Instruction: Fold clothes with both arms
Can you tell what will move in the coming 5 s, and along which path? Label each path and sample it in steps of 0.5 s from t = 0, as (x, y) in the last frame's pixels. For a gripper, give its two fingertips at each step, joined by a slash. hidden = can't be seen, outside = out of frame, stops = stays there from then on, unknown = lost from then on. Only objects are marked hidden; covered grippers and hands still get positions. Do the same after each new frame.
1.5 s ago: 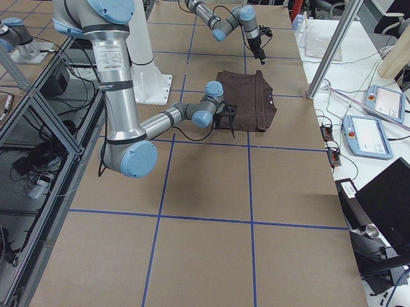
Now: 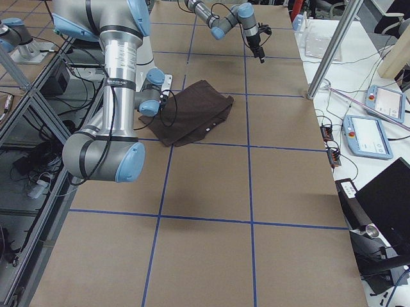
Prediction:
dark brown shirt: (188, 113) (188, 113) (188, 113) (188, 113) (189, 113) (190, 113) (192, 113) (208, 105) (224, 98) (230, 97) (233, 97)
robot's left gripper: (256, 58)/(262, 63) (239, 62)/(245, 67) (208, 75)/(214, 80) (198, 81)/(203, 85) (199, 82)/(204, 85) (201, 83)/(203, 85) (207, 82)/(207, 82) (225, 75)/(225, 75) (248, 72)/(248, 72) (265, 76)/(265, 76) (268, 70)/(272, 75)
robot's right gripper: (140, 109)/(140, 110) (171, 97)/(165, 109) (202, 90)/(195, 105) (209, 92)/(202, 106) (211, 93)/(203, 108) (211, 95)/(204, 109) (212, 96)/(204, 110) (212, 96)/(204, 111) (213, 98)/(205, 112) (213, 100)/(205, 114) (216, 95)/(208, 109)

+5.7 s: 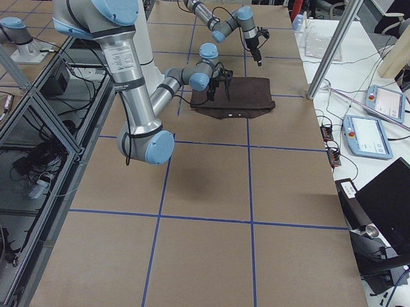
robot's left gripper: (257, 62)/(261, 67) (251, 54)/(254, 59) stops
robot's right gripper: (217, 88)/(213, 101) (207, 88)/(205, 98) (197, 94)/(196, 102) (196, 98)/(194, 105) (194, 101)/(193, 109) (194, 103)/(193, 110) (195, 105)/(194, 112) (196, 106)/(195, 113) (195, 109)/(194, 116) (196, 115)/(195, 122) (203, 108)/(202, 116)

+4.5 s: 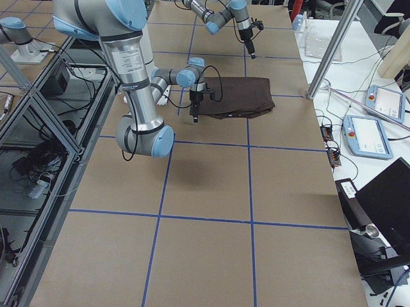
robot's left gripper: (250, 54)/(253, 59) (250, 54)/(253, 59) (233, 64)/(238, 67) (205, 73)/(211, 77) (192, 75)/(198, 80) (191, 76)/(198, 81) (192, 77)/(197, 81) (193, 79)/(196, 81) (194, 79)/(195, 79) stops
robot's right gripper: (196, 114)/(195, 122) (202, 108)/(202, 117) (207, 90)/(207, 101) (207, 83)/(207, 95) (208, 81)/(208, 93) (208, 82)/(208, 94) (208, 82)/(208, 94) (208, 82)/(208, 94) (208, 84)/(208, 96) (206, 87)/(199, 99) (203, 98)/(193, 107)

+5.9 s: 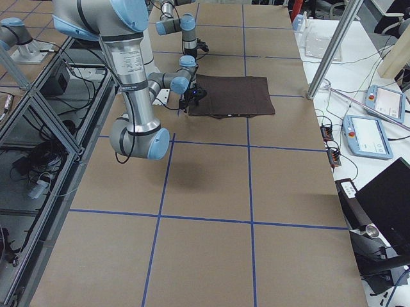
dark brown shirt: (231, 97) (231, 97) (231, 97) (231, 97) (231, 97) (230, 97) (227, 96) (223, 94) (218, 92) (221, 91) (225, 89)
robot's left gripper: (193, 76)/(193, 76) (193, 76)/(194, 76) (193, 76)/(193, 76) (193, 76)/(193, 76) (193, 76)/(193, 76) (193, 76)/(193, 76) (193, 76)/(194, 76) (193, 74)/(193, 74) (183, 69)/(183, 69) (181, 64)/(181, 64) (199, 58)/(199, 58)
robot's right gripper: (196, 105)/(186, 113) (196, 106)/(186, 113) (196, 107)/(185, 114) (195, 107)/(186, 113) (195, 107)/(187, 113) (195, 108)/(188, 112) (193, 110)/(192, 110) (193, 103)/(193, 103) (188, 95)/(187, 95) (184, 91)/(184, 91) (207, 86)/(207, 87)

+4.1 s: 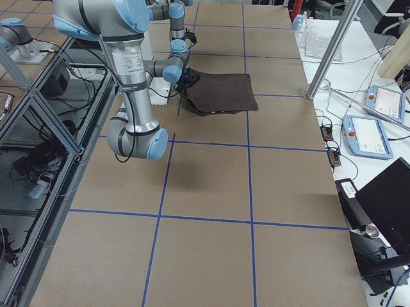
dark brown shirt: (217, 92) (221, 91) (225, 89) (228, 89) (230, 90) (232, 91) stops
robot's left gripper: (181, 68)/(181, 68) (183, 63)/(183, 63) (202, 58)/(202, 58) (221, 60)/(221, 60) (232, 63)/(232, 63) (237, 65)/(237, 65) (238, 66)/(238, 66) (244, 63)/(247, 65) (246, 57)/(252, 62) (246, 47)/(251, 52) (255, 17)/(255, 24)
robot's right gripper: (186, 94)/(185, 94) (188, 90)/(187, 90) (211, 86)/(211, 86) (232, 87)/(232, 87) (241, 91)/(240, 92) (242, 94)/(242, 94) (243, 93)/(242, 93) (251, 90)/(246, 94) (259, 83)/(249, 92) (253, 83)/(247, 93) (262, 98)/(262, 111)

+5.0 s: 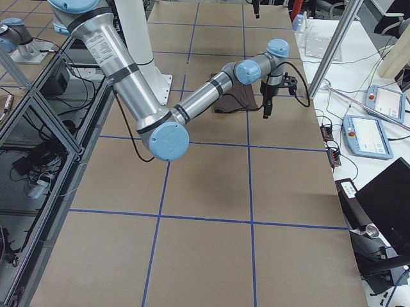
robot's left gripper: (256, 15)/(256, 22) outside outside outside outside outside stops
robot's right gripper: (263, 100)/(263, 114) (260, 141)/(264, 159) (242, 154)/(246, 173) (227, 171)/(228, 191) (217, 184)/(215, 206) (213, 195)/(210, 218) (212, 199)/(209, 223) stops

